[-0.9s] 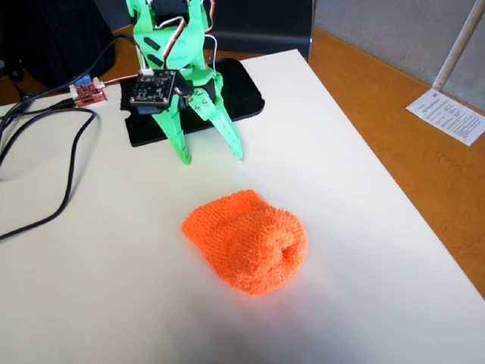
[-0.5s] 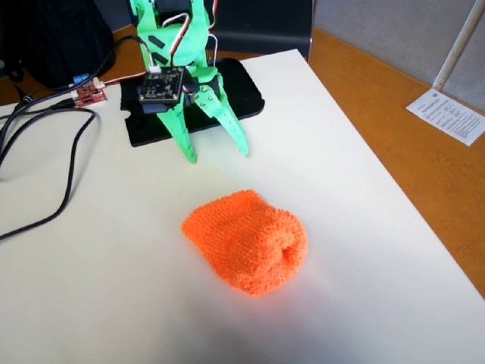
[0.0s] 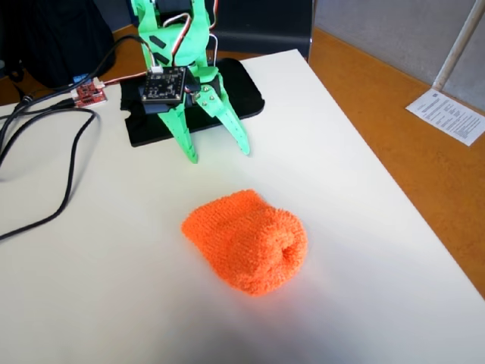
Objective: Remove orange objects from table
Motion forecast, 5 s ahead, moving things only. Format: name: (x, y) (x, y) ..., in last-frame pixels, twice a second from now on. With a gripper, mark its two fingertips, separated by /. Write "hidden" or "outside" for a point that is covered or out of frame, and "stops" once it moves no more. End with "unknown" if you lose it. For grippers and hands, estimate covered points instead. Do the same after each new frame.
orange fuzzy sock: (249, 241) (249, 241) (249, 241) (249, 241) (249, 241) (249, 241) (249, 241) (235, 256) (217, 274) (412, 142) (458, 32)
green gripper: (196, 163)/(249, 155) (196, 163)/(249, 155) (196, 163)/(249, 155) (197, 164)/(249, 153) (198, 165)/(250, 151) (191, 188)/(253, 174) (190, 240)/(285, 195) (193, 257)/(265, 224) (197, 264)/(231, 255) (371, 176)/(391, 152) outside

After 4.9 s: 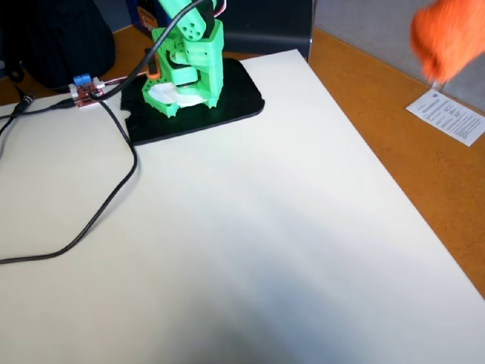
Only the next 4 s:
green gripper: outside outside outside (183, 174)/(257, 140) (190, 163)/(267, 136) (195, 163)/(271, 134) stops

